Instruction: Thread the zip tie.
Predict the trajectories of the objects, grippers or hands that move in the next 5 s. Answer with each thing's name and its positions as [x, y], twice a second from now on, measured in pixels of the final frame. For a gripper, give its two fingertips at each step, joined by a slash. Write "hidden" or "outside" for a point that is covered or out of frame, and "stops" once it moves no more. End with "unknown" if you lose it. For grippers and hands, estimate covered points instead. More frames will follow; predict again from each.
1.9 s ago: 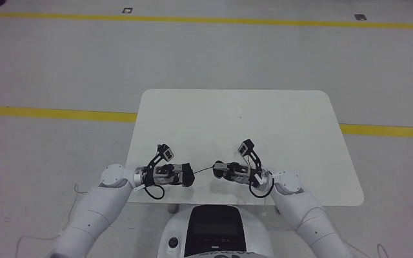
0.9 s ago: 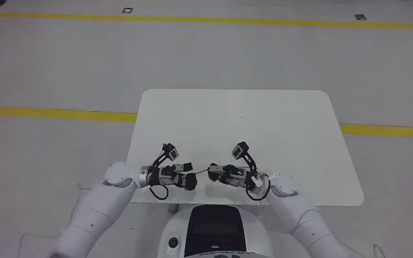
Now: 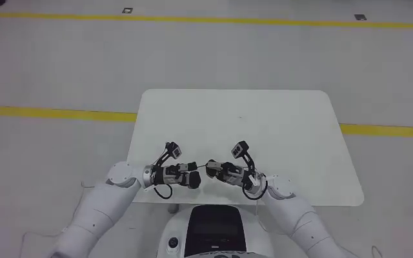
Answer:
black zip tie: [195, 168] [192, 170] [192, 170] [193, 169] [192, 170] [191, 172] [190, 172] [189, 172] [186, 175] [184, 178] [184, 178]
robot's left gripper: [200, 181]/[194, 165] [201, 180]/[196, 165] [201, 178]/[197, 166] [202, 176]/[200, 168] [201, 173]/[201, 170] [201, 172]/[201, 172] [199, 172]/[199, 172] [197, 171]/[197, 171] [192, 177]/[192, 177] stops
robot's right gripper: [206, 164]/[206, 164] [203, 166]/[203, 167] [203, 165]/[203, 165] [204, 167]/[204, 167] [203, 170]/[203, 170] [203, 171]/[203, 171] [206, 166]/[204, 173] [214, 162]/[207, 178] [217, 160]/[208, 179] [206, 170]/[202, 178] [200, 174]/[198, 178]

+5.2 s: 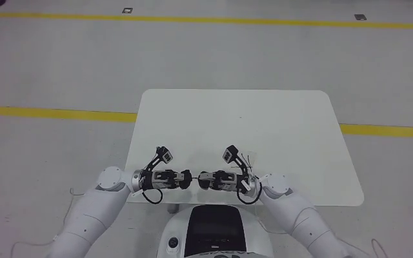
robot's left gripper: [192, 178]/[192, 178] [192, 178]/[192, 178] [192, 178]/[192, 178] [192, 178]/[192, 178] [192, 179]/[191, 177] [191, 185]/[183, 170] [191, 185]/[184, 171] [193, 183]/[188, 173] [193, 182]/[189, 174] stops

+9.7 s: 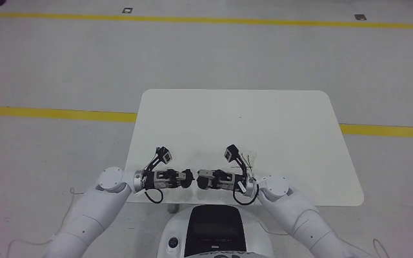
black zip tie: [182, 179] [181, 175] [181, 172] [178, 172] [179, 169] [179, 166] stops
robot's left gripper: [193, 177]/[193, 177] [192, 178]/[192, 178] [192, 168]/[192, 168] [189, 171]/[189, 171] [191, 169]/[191, 169] [189, 162]/[189, 161] stops
robot's right gripper: [198, 172]/[197, 179] [211, 163]/[205, 179] [211, 163]/[205, 179] [211, 163]/[205, 179] [211, 163]/[205, 179] [211, 163]/[205, 179] [213, 158]/[214, 168] [208, 165]/[229, 167] [211, 158]/[241, 155] [220, 157]/[252, 151] [220, 165]/[253, 155]

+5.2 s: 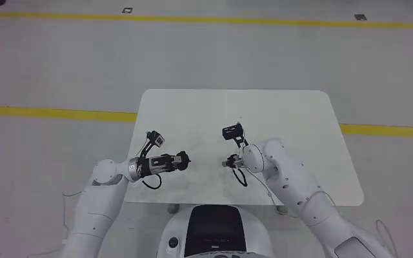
robot's right gripper: [220, 165]/[252, 155] [221, 169]/[252, 158] [223, 164]/[251, 155] [233, 161]/[247, 156] [235, 161]/[247, 158] [235, 162]/[247, 158] [238, 162]/[246, 160] [241, 160]/[241, 160] [241, 160]/[241, 160] [235, 158]/[235, 158] [224, 151]/[224, 151]

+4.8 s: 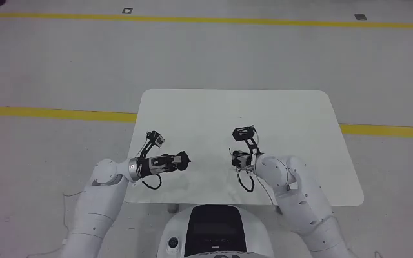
black zip tie: [178, 163] [182, 161] [187, 159] [192, 157] [197, 155] [198, 155] [198, 159] [199, 162] [196, 166] stops
black zip tie: [232, 159] [228, 154] [223, 148] [220, 144] stops
robot's left gripper: [189, 159]/[189, 159] [189, 159]/[189, 159] [192, 160]/[192, 160] [202, 151]/[202, 151] [206, 151]/[206, 151] [209, 148]/[209, 148] [209, 148]/[209, 148] [208, 154]/[208, 154] [205, 163]/[205, 163] stops
robot's right gripper: [231, 158]/[231, 157] [223, 144]/[224, 144] stops

